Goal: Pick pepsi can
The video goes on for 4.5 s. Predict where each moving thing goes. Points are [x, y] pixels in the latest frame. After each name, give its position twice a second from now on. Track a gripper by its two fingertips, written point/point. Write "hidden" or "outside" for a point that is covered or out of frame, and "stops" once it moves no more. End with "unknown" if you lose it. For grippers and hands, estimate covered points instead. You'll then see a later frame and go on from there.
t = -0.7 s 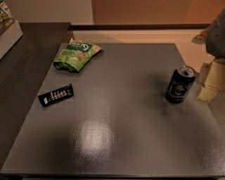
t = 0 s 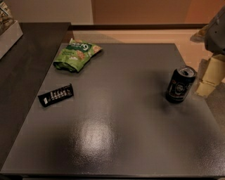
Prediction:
dark blue Pepsi can: [180, 84] [180, 84] [180, 84] [180, 84] [180, 84] [180, 84] [180, 84] [180, 82] [177, 74] [175, 61]
robot gripper: [196, 97]/[191, 39] [194, 96]/[190, 42] [191, 96]/[188, 46] [189, 96]/[187, 49] [188, 96]/[187, 51] [184, 96]/[184, 58] [180, 93]/[182, 64] [177, 87]/[180, 67] [175, 79]/[178, 57] [172, 67]/[175, 43]

